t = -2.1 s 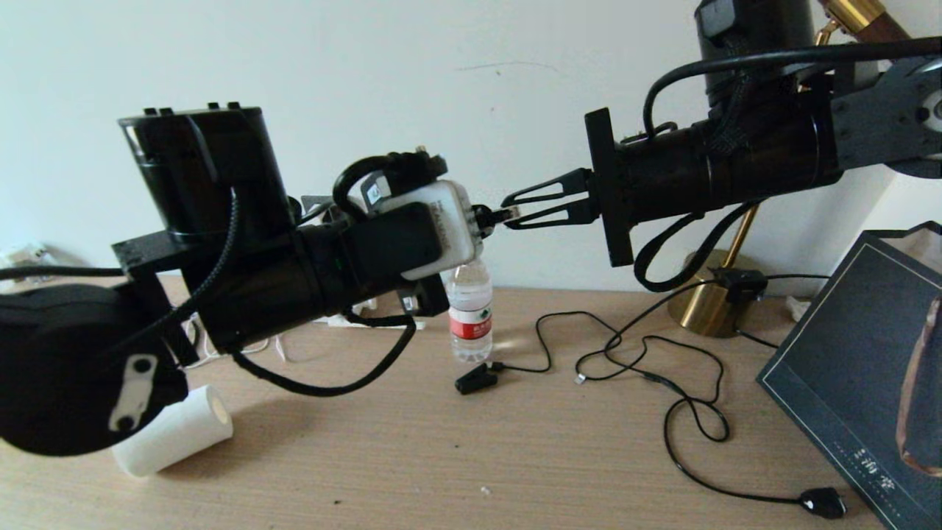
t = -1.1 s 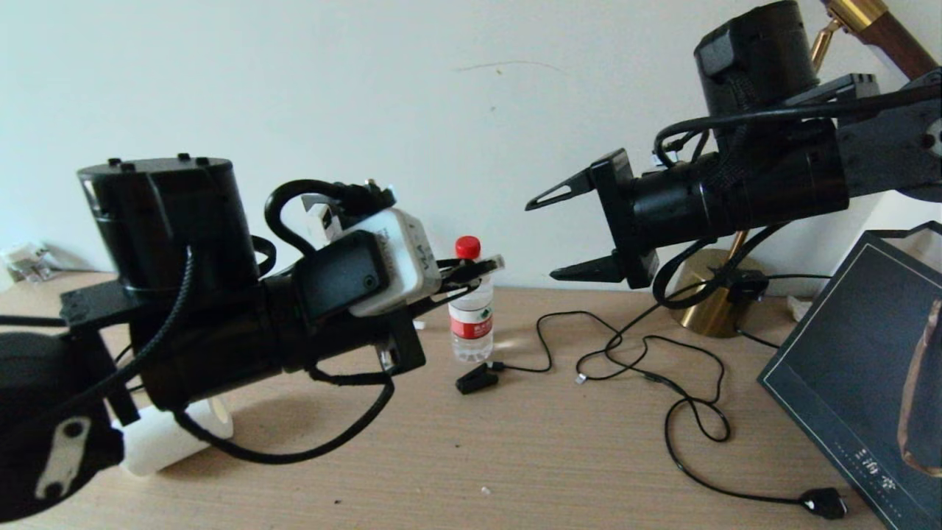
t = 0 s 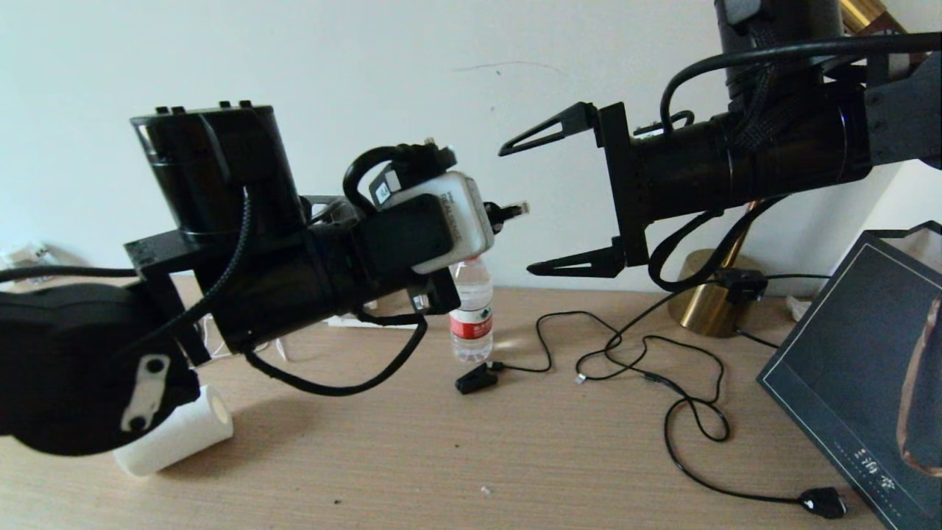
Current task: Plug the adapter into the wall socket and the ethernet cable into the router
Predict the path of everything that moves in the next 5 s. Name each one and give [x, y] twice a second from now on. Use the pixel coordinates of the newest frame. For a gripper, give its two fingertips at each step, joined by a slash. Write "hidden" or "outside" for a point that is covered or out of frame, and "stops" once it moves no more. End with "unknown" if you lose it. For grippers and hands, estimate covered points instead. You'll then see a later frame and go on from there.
black ethernet cable: [252, 300] [255, 301] [259, 300] [256, 302] [259, 302] [270, 296] [279, 292] stops
robot's left gripper: [483, 198]/[485, 205] [488, 204]/[491, 211] [498, 202]/[500, 209] [496, 179]/[513, 226] [484, 173]/[512, 262] [487, 124]/[527, 243] [484, 122]/[520, 253] [505, 130]/[538, 265] [521, 117]/[553, 252] [535, 159]/[550, 225] [544, 189]/[545, 195]
robot's right gripper: [488, 153]/[520, 272] [492, 184]/[510, 248] [499, 213]/[502, 224] [499, 218]/[502, 229] [507, 212]/[510, 223] [527, 187]/[529, 199] [547, 183]/[549, 195] [547, 182]/[549, 194] [544, 186]/[546, 198] stops

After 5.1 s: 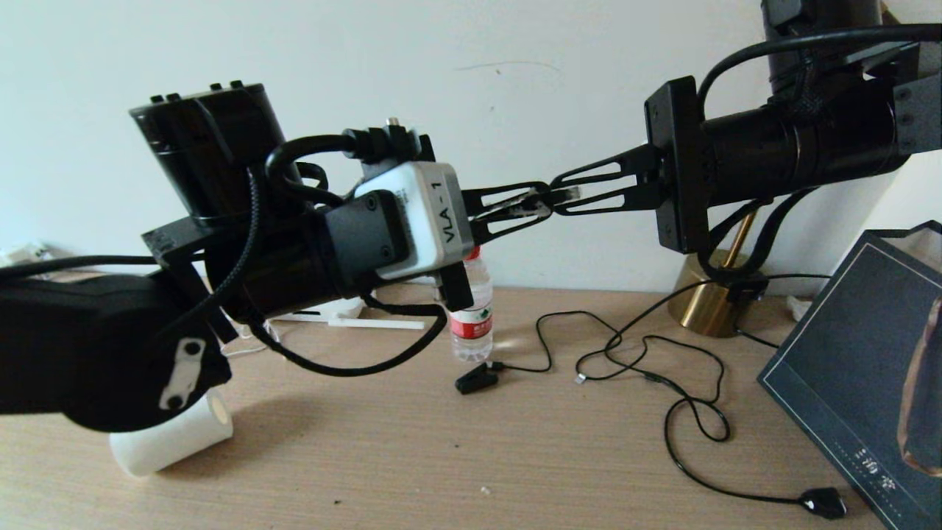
black ethernet cable: [278, 294] [263, 310] [204, 315] [177, 333] [158, 352] [154, 367] [155, 386] stops
robot's left gripper: [544, 189]/[545, 196] [514, 216]/[516, 222] [386, 205]/[389, 209] [310, 195]/[312, 194] [260, 260]/[264, 260] [242, 288]/[246, 288] [268, 336]/[272, 336] [289, 341]/[293, 341] [285, 348]/[288, 348] [274, 345]/[277, 345] [270, 342]/[273, 342]
robot's right gripper: [538, 189]/[540, 202] [537, 166]/[553, 242] [646, 190]/[681, 252] [938, 287]/[939, 288] outside outside outside stops

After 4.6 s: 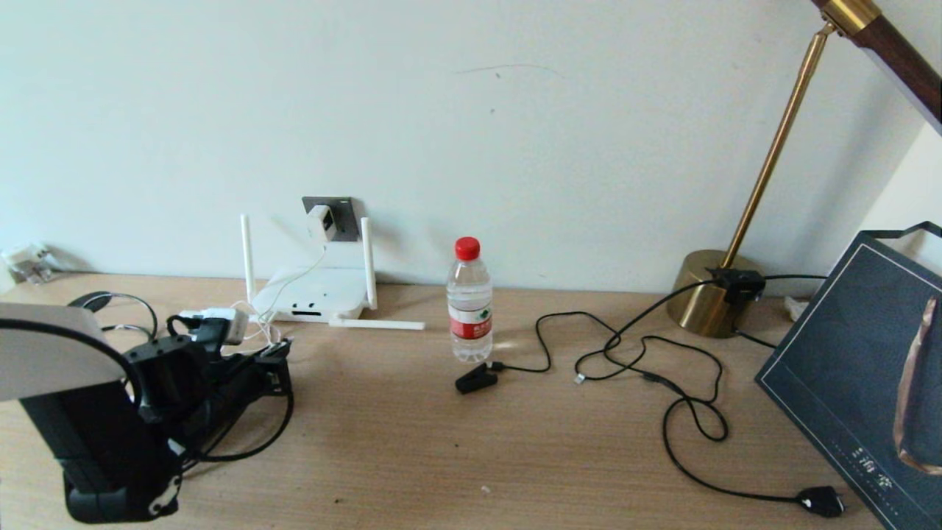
robot's left gripper: [271, 345]/[274, 345] [270, 342]/[273, 342] [270, 329]/[273, 329] [273, 323]/[276, 323] stops

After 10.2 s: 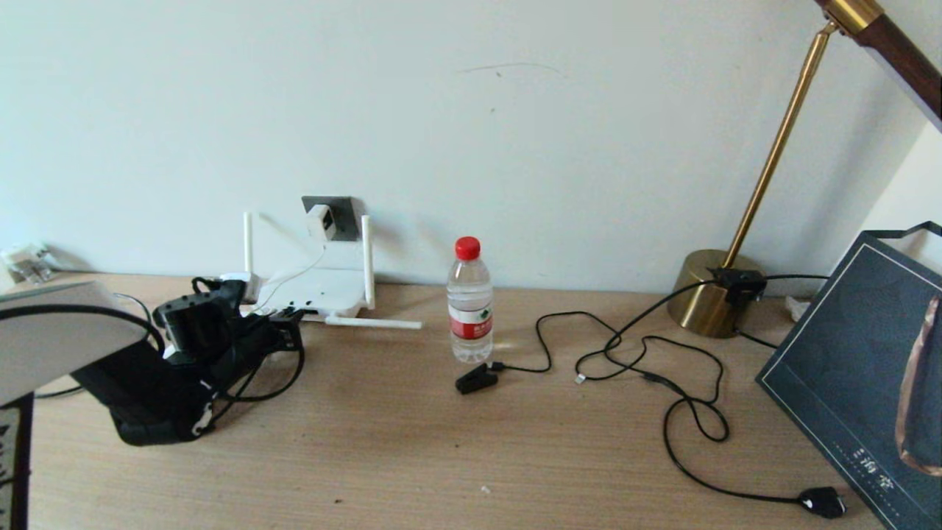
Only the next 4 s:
robot's left gripper: [275, 308]/[288, 309] [260, 312]/[301, 314] [234, 297]/[291, 300] [163, 224]/[237, 227] [159, 199]/[170, 199] [168, 382]/[171, 382] outside outside outside

